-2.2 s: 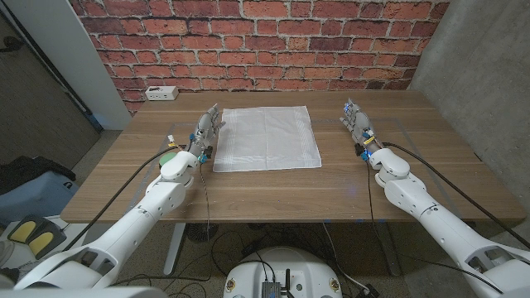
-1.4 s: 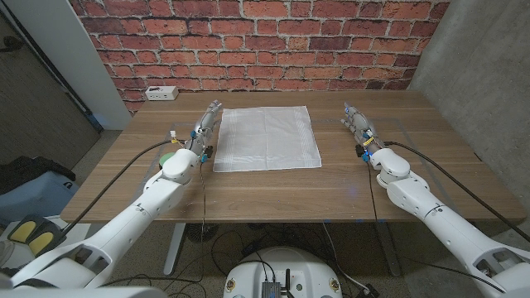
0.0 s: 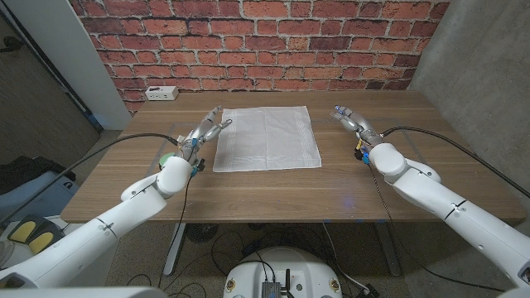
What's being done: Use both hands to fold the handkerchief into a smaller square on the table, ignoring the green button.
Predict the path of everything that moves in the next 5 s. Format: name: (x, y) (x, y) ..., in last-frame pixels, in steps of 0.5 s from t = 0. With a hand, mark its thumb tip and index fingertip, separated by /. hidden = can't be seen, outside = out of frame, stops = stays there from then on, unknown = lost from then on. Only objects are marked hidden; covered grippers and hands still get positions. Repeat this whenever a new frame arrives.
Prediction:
left robot hand: (231, 121)/(220, 108) (231, 128)/(219, 112) (231, 134)/(219, 117) (229, 141)/(218, 122) (224, 148)/(215, 128) (221, 155)/(216, 135) (219, 159)/(216, 140) (217, 163)/(217, 145) (216, 165)/(218, 149) (215, 167)/(218, 152) (215, 169)/(218, 155)
right robot hand: (331, 114)/(335, 108) (325, 120)/(332, 111) (321, 125)/(327, 115) (318, 130)/(323, 119) (316, 136)/(321, 124) (316, 142)/(319, 130) (314, 147)/(316, 134) (314, 151)/(315, 136) (316, 156)/(314, 140) (317, 160)/(313, 143) (318, 164)/(311, 146)

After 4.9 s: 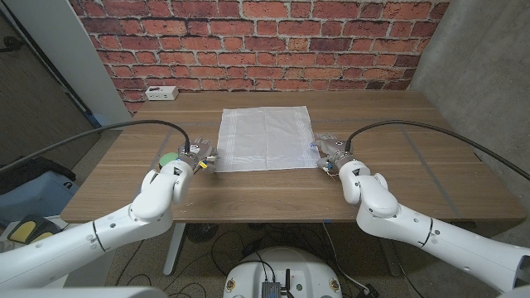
right robot hand: (318, 163)/(311, 145) (317, 166)/(311, 148) (316, 166)/(308, 151) (314, 165)/(307, 153) (313, 163)/(308, 154) (311, 162)/(308, 155) (311, 159)/(309, 153) (314, 156)/(312, 151) (318, 155)/(316, 150) (326, 154)/(325, 148) (334, 151)/(334, 146)

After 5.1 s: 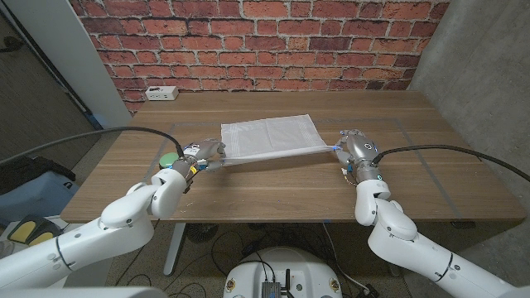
left robot hand: (222, 163)/(224, 155) (221, 163)/(224, 154) (217, 159)/(221, 150) (212, 151)/(215, 139) (211, 144)/(212, 133) (211, 138)/(212, 128) (214, 132)/(215, 124) (217, 129)/(218, 122) stops
right robot hand: (336, 151)/(336, 146) (339, 145)/(340, 140) (338, 138)/(338, 132) (334, 129)/(334, 123) (331, 123)/(331, 117) (329, 118)/(328, 113) (327, 114)/(327, 109) (326, 112)/(326, 106) (324, 112)/(323, 107) (322, 113)/(320, 108) (318, 114)/(317, 109)

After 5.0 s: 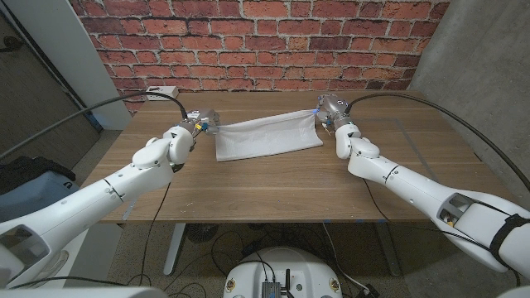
left robot hand: (218, 131)/(219, 125) (219, 132)/(219, 126) (218, 131)/(219, 123) (220, 131)/(220, 122) (225, 131)/(223, 121) (232, 134)/(226, 123) (238, 138)/(229, 127) (237, 146)/(230, 131) (234, 154)/(230, 135) (229, 160)/(230, 140) (228, 160)/(234, 144)
right robot hand: (318, 114)/(317, 109) (316, 116)/(315, 111) (315, 117)/(313, 111) (313, 118)/(311, 112) (310, 119)/(307, 114) (306, 122)/(304, 116) (301, 125)/(301, 120) (297, 128)/(297, 123) (294, 130)/(294, 125) stops

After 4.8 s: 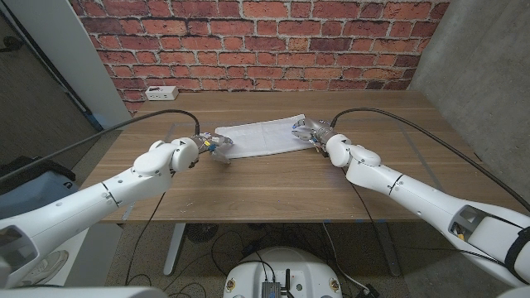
white handkerchief: (267, 137) (267, 137) (268, 136) (269, 136) (272, 135) (274, 134) (277, 133) (279, 132) (280, 131) (282, 130) (285, 130)
left robot hand: (229, 161)/(233, 143) (227, 158)/(236, 146) (227, 151)/(237, 141) (231, 148)/(237, 138) (238, 143)/(243, 134) (243, 135)/(249, 127) (248, 127)/(255, 121) (254, 123)/(261, 115) (259, 120)/(266, 112) (266, 118)/(274, 108) (275, 117)/(284, 104)
right robot hand: (292, 132)/(293, 127) (292, 132)/(293, 127) (292, 133)/(293, 128) (292, 138)/(292, 132) (291, 139)/(291, 134) stops

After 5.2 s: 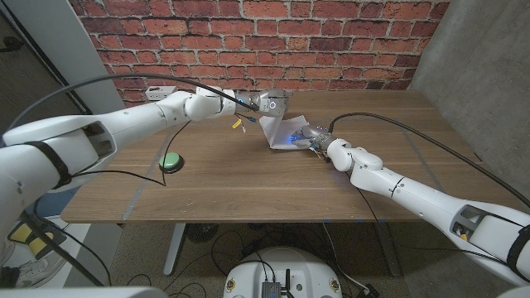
white handkerchief: (286, 131) (288, 132) (290, 133) (291, 134) (292, 135) (292, 135) (293, 135) (294, 136) stops
left robot hand: (280, 117)/(289, 103) (290, 117)/(301, 103) (298, 120)/(309, 109) (305, 122)/(315, 112) (307, 120)/(317, 109) (308, 115)/(318, 103) (306, 114)/(317, 102) (305, 114)/(318, 103) (302, 110)/(316, 99) (297, 106)/(311, 92) (294, 103)/(308, 88)
right robot hand: (292, 142)/(291, 137) (294, 143)/(291, 138) (294, 144)/(292, 139) (295, 144)/(293, 139) (295, 142)/(296, 135) (294, 140)/(302, 128) (297, 137)/(308, 121) (310, 131)/(318, 114) (324, 122)/(328, 108) (334, 115)/(337, 103) (340, 111)/(343, 99)

